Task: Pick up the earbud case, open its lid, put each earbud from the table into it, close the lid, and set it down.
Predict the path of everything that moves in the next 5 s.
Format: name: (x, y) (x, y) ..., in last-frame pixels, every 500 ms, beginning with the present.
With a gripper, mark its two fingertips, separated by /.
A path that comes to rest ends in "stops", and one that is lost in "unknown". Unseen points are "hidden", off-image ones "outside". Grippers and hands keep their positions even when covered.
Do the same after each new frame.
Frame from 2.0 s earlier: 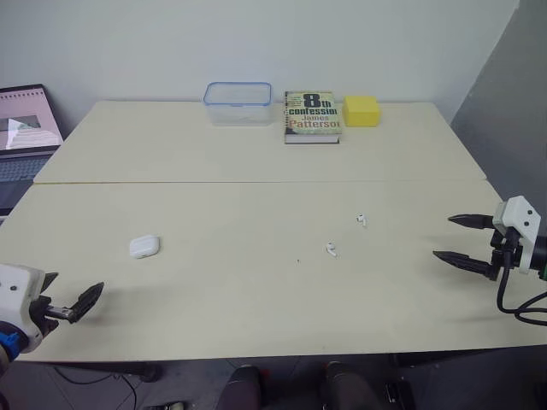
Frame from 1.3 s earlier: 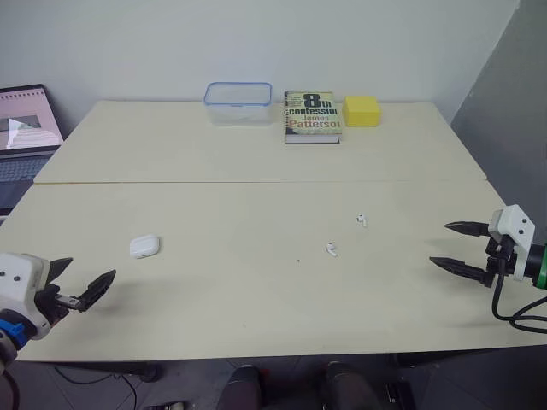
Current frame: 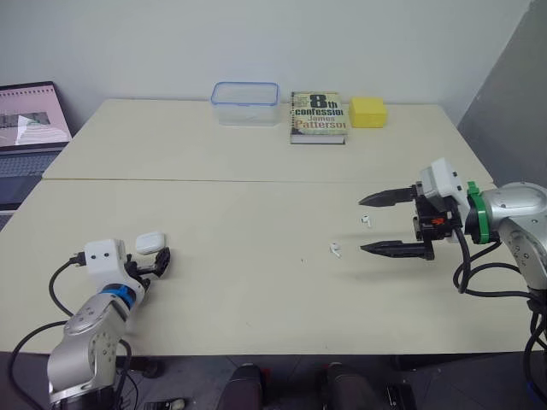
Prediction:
white earbud case: (150, 243) (152, 243) (153, 243) (223, 255) (275, 261) (298, 261) (307, 261) (318, 262) (335, 265) (331, 267) (328, 268)
left gripper: (127, 249)/(168, 248) (133, 238)/(170, 233) (137, 242)/(170, 237) (214, 247)/(236, 260) (271, 248)/(283, 275) (298, 245)/(301, 281) (309, 243)/(310, 281) (308, 243)/(313, 281) (306, 246)/(317, 282) (317, 244)/(328, 284) (322, 249)/(329, 285)
right gripper: (358, 202)/(360, 247) (316, 197)/(320, 243) (310, 200)/(315, 244) (336, 222)/(335, 261) (340, 242)/(335, 274) (312, 257)/(306, 279) (302, 265)/(297, 277) (317, 263)/(313, 276) (338, 259)/(336, 277) (336, 258)/(333, 278) (332, 260)/(330, 279)

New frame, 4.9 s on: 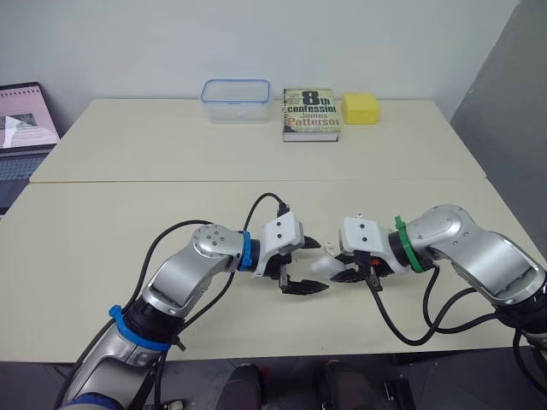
white earbud case: (328, 268) (327, 268) (319, 257) (310, 245) (317, 245) (319, 253) (285, 221) (255, 204) (250, 203) (252, 203) (256, 205)
left gripper: (321, 246)/(329, 287) (324, 260)/(330, 277) (316, 251)/(323, 265) (308, 243)/(315, 253) (314, 242)/(321, 254) (314, 252)/(323, 266) (281, 222)/(292, 231) (253, 207)/(265, 213) (249, 206)/(260, 212) (251, 207)/(262, 213) (254, 209)/(265, 215)
right gripper: (332, 260)/(330, 279) (332, 261)/(330, 280) (337, 239)/(338, 269) (343, 217)/(346, 257) (321, 213)/(321, 251) (320, 204)/(319, 243) (363, 203)/(357, 240) (433, 240)/(425, 276) (433, 246)/(420, 284) (365, 236)/(341, 262) (349, 242)/(332, 258)

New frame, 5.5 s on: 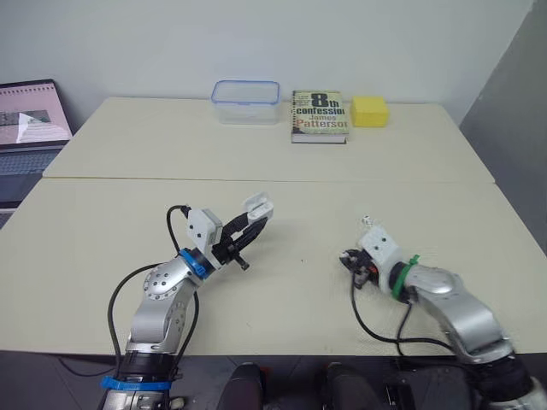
white earbud case: (259, 208) (262, 212) (264, 216) (266, 222) (267, 228) (267, 227) (270, 221) (281, 205) (281, 203) stops
white earbud: (345, 255) (386, 282) (427, 309) (429, 310) (431, 310) (428, 306) (400, 276) (308, 183) (281, 191) (279, 198) (279, 202)
left gripper: (256, 212)/(268, 218) (259, 216)/(271, 222) (262, 220)/(273, 226) (263, 226)/(275, 233) (265, 231)/(276, 238) (264, 231)/(275, 238) (267, 225)/(278, 232) (279, 209)/(291, 216) stops
right gripper: (346, 251)/(339, 259) (382, 274)/(382, 288) (417, 296)/(424, 317) (424, 295)/(427, 319) (427, 294)/(427, 320) (422, 299)/(422, 311) (395, 270)/(395, 280) (308, 176)/(302, 183) (282, 183)/(275, 191) (280, 192)/(271, 199) (280, 194)/(263, 208)

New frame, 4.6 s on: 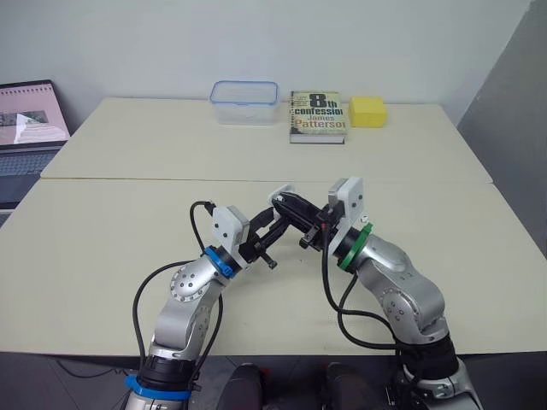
white earbud case: (282, 201) (280, 200) (282, 199) (284, 198) (284, 199) (284, 201) (283, 202) (285, 210) (283, 216) stops
white earbud: (279, 199) (279, 203) (281, 203) (282, 203) (282, 204) (281, 206) (280, 207) (282, 216) (280, 222) stops
white earbud: (365, 221) (365, 221) (365, 221) (365, 221) hidden hidden hidden (400, 290) (411, 301) (419, 309) (421, 311)
left gripper: (279, 207)/(291, 214) (277, 206)/(290, 213) (279, 205)/(292, 211) (282, 204)/(294, 210) (282, 204)/(294, 210) (281, 205)/(293, 211) (280, 206)/(292, 212) (282, 215)/(295, 221) (280, 220)/(293, 227) stops
right gripper: (280, 193)/(272, 201) (280, 194)/(261, 210) (363, 213)/(339, 235) (446, 231)/(418, 259) (437, 231)/(413, 253) (404, 226)/(388, 240) (372, 221)/(362, 226) (381, 263)/(380, 272) (400, 298)/(403, 309) (410, 302)/(414, 319) (415, 296)/(420, 322)

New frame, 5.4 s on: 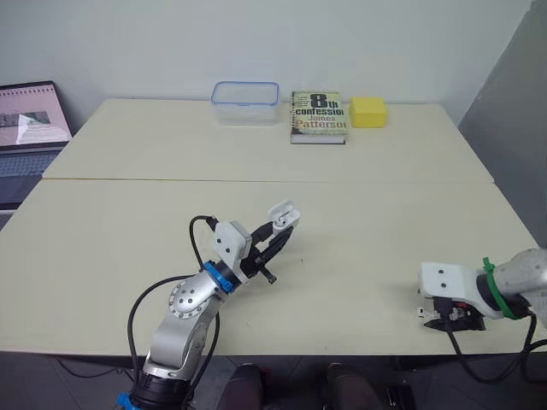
white earbud case: (285, 216) (284, 216) (284, 214) (288, 210) (291, 206) (293, 204) (294, 202) (295, 200) (323, 229) (341, 249) (343, 255)
white earbud: (281, 221) (280, 221) (281, 219) (285, 214) (288, 210) (290, 208) (291, 207) (292, 204) (317, 230) (333, 249) hidden
white earbud: (423, 313) (421, 313) (398, 287) (345, 223) (309, 188) (301, 194) (300, 196) (303, 199) (331, 227) (350, 250) hidden
left gripper: (281, 220)/(293, 226) (281, 220)/(293, 226) (282, 218)/(294, 224) (285, 213)/(297, 220) (287, 209)/(300, 216) (289, 207)/(302, 214) (291, 207)/(303, 214) (291, 204)/(303, 212) (318, 231)/(329, 242) (334, 249)/(344, 264) (337, 252)/(346, 267)
right gripper: (420, 291)/(424, 325) (415, 301)/(418, 320) (393, 281)/(393, 291) (344, 216)/(339, 226) (310, 181)/(302, 189) (302, 186)/(294, 194) (301, 188)/(293, 197) (315, 189)/(296, 208) (366, 159)/(351, 180) (344, 215)/(343, 219) (348, 232)/(345, 236)

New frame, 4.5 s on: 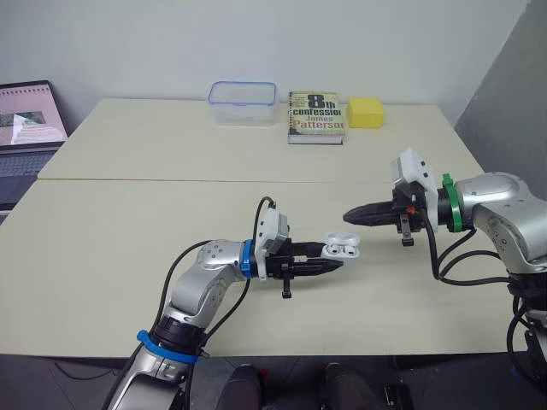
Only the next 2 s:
white earbud case: (341, 249) (343, 255) (335, 247) (317, 250) (310, 249)
left gripper: (334, 249)/(344, 264) (337, 252)/(346, 267) (332, 246)/(339, 253) (319, 249)/(325, 254) (242, 247)/(257, 272)
right gripper: (344, 215)/(343, 219) (348, 232)/(345, 236) (356, 240)/(355, 243) (356, 261)/(356, 264) (376, 243)/(377, 262)

